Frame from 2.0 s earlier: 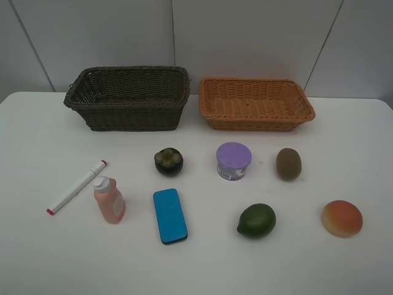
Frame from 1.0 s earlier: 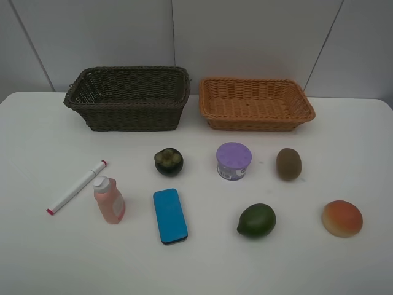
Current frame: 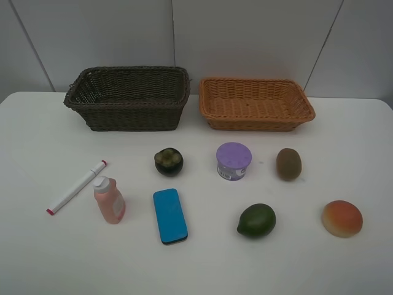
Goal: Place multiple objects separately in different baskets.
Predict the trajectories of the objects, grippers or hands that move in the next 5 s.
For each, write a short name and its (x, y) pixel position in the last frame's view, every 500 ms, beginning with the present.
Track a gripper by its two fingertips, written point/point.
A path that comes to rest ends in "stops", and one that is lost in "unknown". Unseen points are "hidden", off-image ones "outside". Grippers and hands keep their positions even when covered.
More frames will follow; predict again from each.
black robot gripper: outside outside outside outside (357, 112)/(389, 118) (317, 129)/(366, 133) (289, 149)/(332, 149) (281, 158)/(323, 158) (274, 168)/(314, 168) (275, 169)/(310, 169) (278, 168)/(307, 168)

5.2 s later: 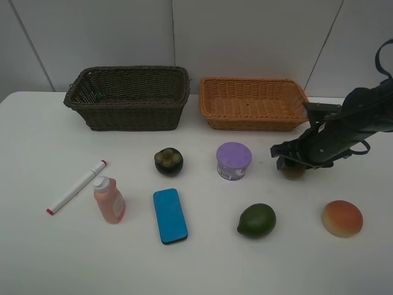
brown kiwi: (292, 164) (295, 152) (298, 135) (293, 100) (281, 84) (271, 91) (267, 101) stops
black robot gripper: (279, 168)/(306, 168) (281, 156)/(309, 156) (284, 138)/(313, 139) (279, 102)/(307, 104) (268, 86)/(294, 88) (259, 93)/(282, 94) (256, 104)/(279, 104) (253, 105)/(281, 104) (251, 106)/(284, 104) (251, 104)/(285, 102) (257, 95)/(292, 93)

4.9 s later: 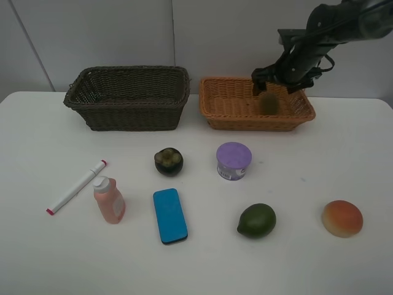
black robot gripper: (255, 95)/(290, 93) (270, 96)/(308, 93) (289, 100)/(331, 94) (308, 121)/(354, 112) (320, 153)/(368, 144) (325, 184)/(377, 175) (329, 195)/(383, 192) (322, 207)/(374, 207) (315, 218)/(365, 220) (322, 223)/(361, 223) (324, 224)/(360, 223)

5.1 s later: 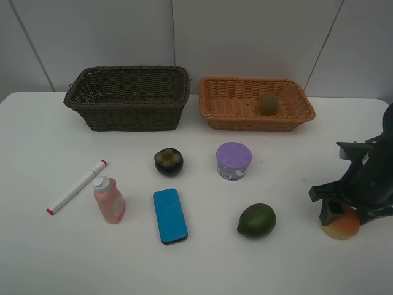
orange-red peach: (340, 221) (341, 212) (332, 175) (307, 115) (273, 81) (252, 90) (246, 99) (243, 100) stops
black robot gripper: (324, 224)/(360, 223) (325, 215)/(361, 215) (316, 178)/(352, 178) (293, 118)/(325, 116) (261, 84)/(288, 81) (242, 91)/(266, 88) (236, 99)/(263, 95) (232, 99)/(263, 95) (234, 103)/(264, 96) (239, 110)/(265, 99) (245, 118)/(266, 101)

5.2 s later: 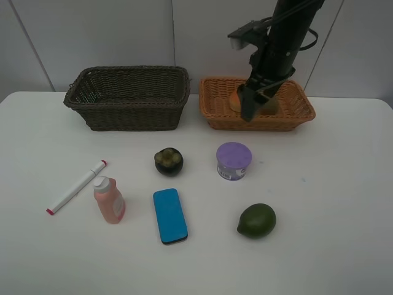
green lime: (257, 221) (257, 221) (257, 221) (257, 221) (257, 221) (257, 221) (257, 221) (259, 222) (259, 222) (259, 178) (260, 124)
black robot gripper: (247, 120)/(266, 102) (270, 169)/(279, 146) (279, 203)/(282, 177) (277, 227)/(276, 198) (273, 237)/(270, 205) (268, 244)/(264, 209) (264, 245)/(260, 211) (266, 243)/(260, 212) (266, 243)/(260, 213) (264, 199)/(261, 169) (261, 147)/(263, 118)

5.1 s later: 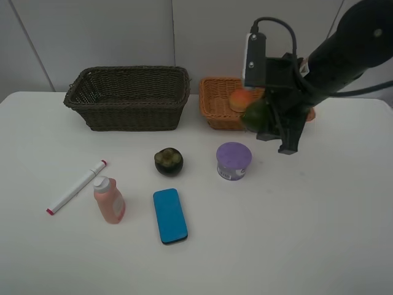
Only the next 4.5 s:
green lime: (260, 116) (269, 100) (278, 85) (282, 78) (281, 81) (288, 101) (282, 101) (284, 102) stops
black robot gripper: (260, 138)/(263, 109) (265, 121)/(272, 95) (269, 103)/(281, 82) (271, 95)/(286, 75) (269, 98)/(287, 78) (266, 98)/(293, 83) (266, 98)/(294, 83) (267, 94)/(295, 79) (261, 86)/(293, 75) (244, 100)/(280, 90)

